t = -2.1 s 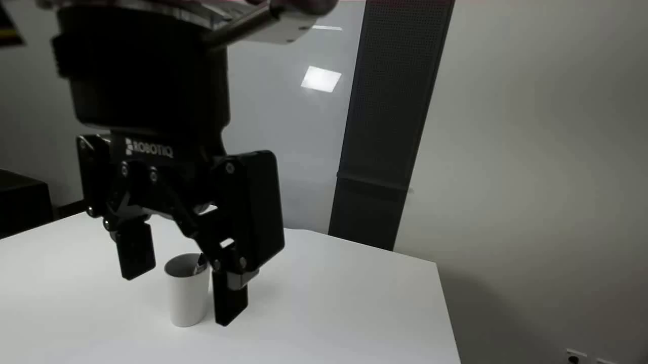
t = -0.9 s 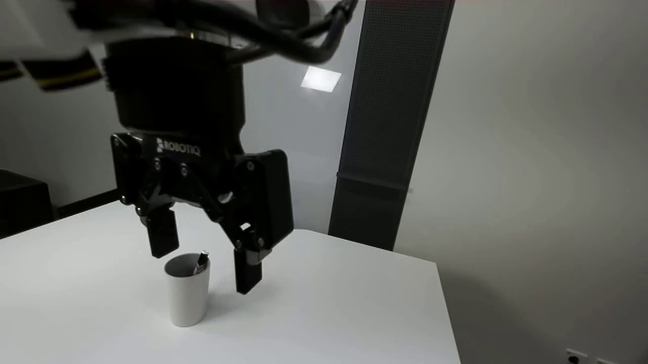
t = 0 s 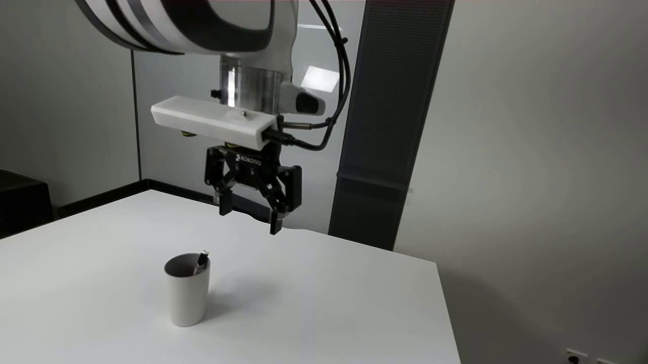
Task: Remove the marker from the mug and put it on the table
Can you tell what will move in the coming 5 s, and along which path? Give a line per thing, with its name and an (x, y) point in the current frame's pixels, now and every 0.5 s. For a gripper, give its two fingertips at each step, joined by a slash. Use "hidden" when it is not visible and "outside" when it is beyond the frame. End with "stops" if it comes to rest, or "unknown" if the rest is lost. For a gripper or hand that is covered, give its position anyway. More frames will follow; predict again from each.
gripper: (275, 230)/(229, 214) (253, 228)/(213, 208) (254, 231)/(215, 211) (246, 242)/(207, 224) (239, 253)/(201, 238) (226, 255)/(188, 239) (227, 249)/(190, 233) (227, 257)/(191, 240) (228, 260)/(193, 243) (227, 262)/(193, 245) (221, 264)/(198, 253)

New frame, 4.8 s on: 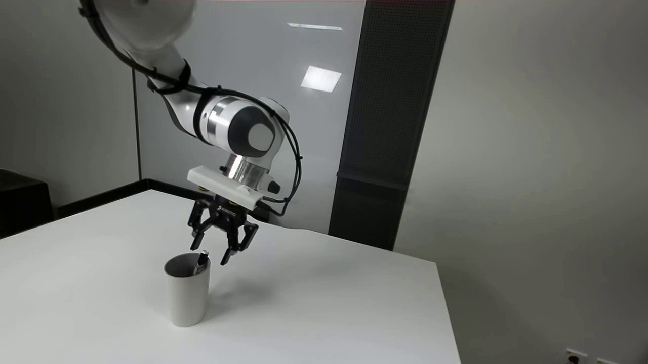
black and white marker: (192, 281) (192, 280) (192, 280) (194, 273) (198, 253) (209, 223) (199, 195) (161, 196) (127, 224) (116, 256) (111, 264)
gripper: (225, 264)/(196, 249) (216, 260)/(202, 254) (215, 259)/(205, 254) (216, 252)/(206, 248) (219, 232)/(209, 228) (228, 199)/(218, 195) (219, 169)/(208, 166) (178, 169)/(167, 166) (148, 201)/(137, 198) (142, 233)/(132, 230) (134, 245)/(124, 241)

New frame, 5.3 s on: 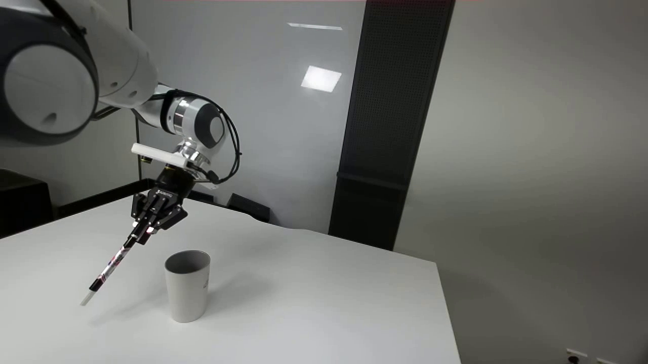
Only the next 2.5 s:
black and white marker: (108, 270) (116, 269) (138, 268) (153, 277) (158, 283) (158, 283)
gripper: (141, 245)/(131, 241) (146, 245)/(136, 241) (166, 245)/(157, 241) (174, 243)/(158, 238) (203, 236)/(175, 229) (209, 217)/(180, 211)

